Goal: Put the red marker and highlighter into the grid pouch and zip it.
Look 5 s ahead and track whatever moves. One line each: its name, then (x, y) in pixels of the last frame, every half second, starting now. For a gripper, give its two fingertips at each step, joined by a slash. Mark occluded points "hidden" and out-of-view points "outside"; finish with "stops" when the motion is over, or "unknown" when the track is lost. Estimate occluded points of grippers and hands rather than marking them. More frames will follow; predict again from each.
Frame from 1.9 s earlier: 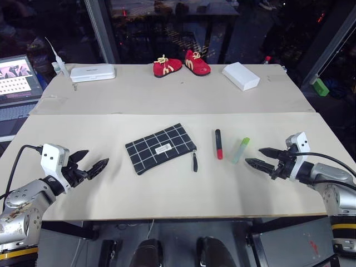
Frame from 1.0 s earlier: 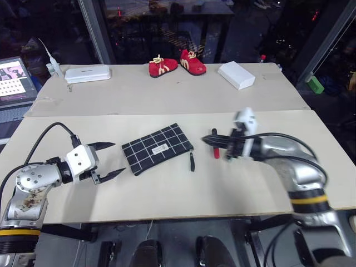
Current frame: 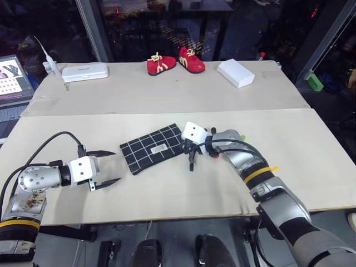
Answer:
black grid-patterned zipper pouch: (159, 149) (159, 149) (162, 145) (161, 145) (162, 145) (163, 143) (163, 143) (161, 142) (156, 135) (157, 133) (159, 133)
left gripper: (116, 154)/(121, 178) (128, 150)/(136, 175) (138, 144)/(144, 168) (137, 145)/(143, 168) (139, 145)/(146, 168) (147, 144)/(152, 161) (152, 153)/(155, 159) (152, 156)/(155, 159) (147, 145)/(149, 147) (148, 141)/(150, 144) (151, 141)/(152, 144)
right gripper: (182, 144)/(181, 147) (184, 143)/(182, 146) (185, 142)/(184, 145) (186, 139)/(185, 142) (184, 142)/(183, 144) (186, 142)/(185, 145) (187, 141)/(185, 145) (189, 125)/(181, 135) (207, 127)/(195, 138) (199, 130)/(186, 141) (193, 129)/(183, 138)

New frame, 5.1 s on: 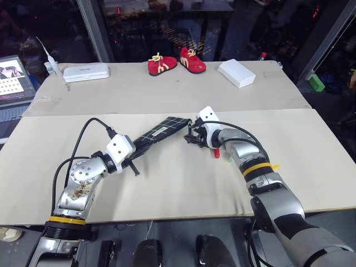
black grid-patterned zipper pouch: (160, 133) (160, 133) (162, 134) (164, 133) (165, 133) (166, 135) stops
green highlighter: (240, 150) (240, 150) hidden (240, 150) hidden (240, 150) (240, 150) (238, 149) (238, 147) (239, 145) (212, 122)
left gripper: (151, 141)/(152, 144) (153, 141)/(154, 143) (154, 141)/(155, 143) (155, 140)/(156, 142) (156, 141)/(157, 143) (156, 144)/(157, 146) (159, 142)/(160, 145) (157, 146)/(158, 148) (156, 145)/(157, 147) stops
right gripper: (192, 129)/(184, 137) (185, 134)/(182, 136) (174, 145)/(171, 148) (154, 145)/(152, 147) (181, 150)/(177, 161) (240, 130)/(228, 134) (247, 134)/(231, 137) (243, 144)/(229, 146) (240, 146)/(230, 149) (236, 149)/(231, 152) (214, 118)/(211, 125)

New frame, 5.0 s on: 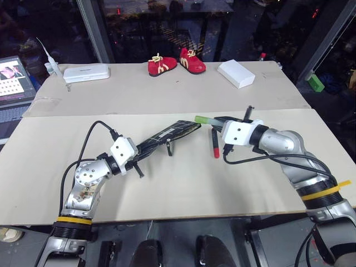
red and black marker: (217, 144) (217, 144) hidden (217, 144) (217, 144) (217, 144) (218, 142) (219, 141) (220, 130) (212, 133) (204, 136)
green highlighter: (212, 122) (202, 132) (199, 132) (176, 137) hidden hidden hidden hidden hidden hidden hidden
right gripper: (214, 118)/(211, 125) (204, 127)/(202, 134) (199, 128)/(198, 135) (177, 132)/(176, 139) (200, 120)/(194, 131) (224, 118)/(212, 130) (223, 126)/(214, 135) (222, 134)/(216, 139) (223, 133)/(219, 136) (215, 133)/(212, 137) (206, 133)/(206, 138)

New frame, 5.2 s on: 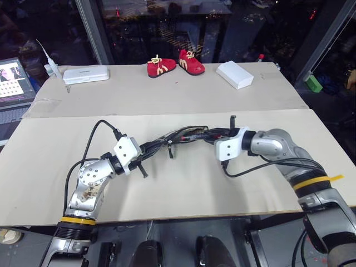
black grid-patterned zipper pouch: (173, 139) (173, 139) (173, 139) (175, 138) (176, 138) (176, 138) (177, 138) (178, 139) (179, 140) (186, 148) (194, 161)
red and black marker: (201, 137) (184, 141) (178, 139) (180, 136) hidden hidden hidden hidden hidden hidden hidden
left gripper: (161, 142)/(162, 144) (162, 141)/(163, 144) (162, 141)/(163, 144) (163, 141)/(164, 143) (164, 141)/(165, 143) (164, 141)/(165, 143) (164, 141)/(166, 143) (165, 142)/(166, 144) (166, 143)/(167, 145) (172, 148)/(172, 152) (177, 156)/(176, 168)
right gripper: (203, 132)/(203, 139) (183, 135)/(182, 143) (197, 122)/(194, 136) (196, 140)/(189, 154) (181, 155)/(175, 164) (174, 150)/(171, 154) (182, 144)/(179, 148) (203, 139)/(197, 145) (224, 135)/(216, 144) (237, 141)/(230, 152) (234, 150)/(229, 162)

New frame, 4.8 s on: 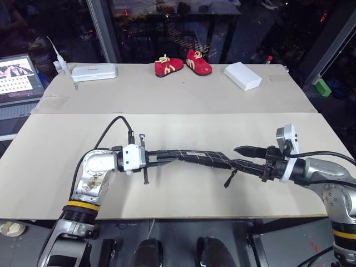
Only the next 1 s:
left gripper: (177, 154)/(176, 159) (175, 159)/(175, 181) (127, 145)/(140, 155)
right gripper: (233, 149)/(229, 162) (236, 150)/(229, 162) (251, 155)/(241, 164)

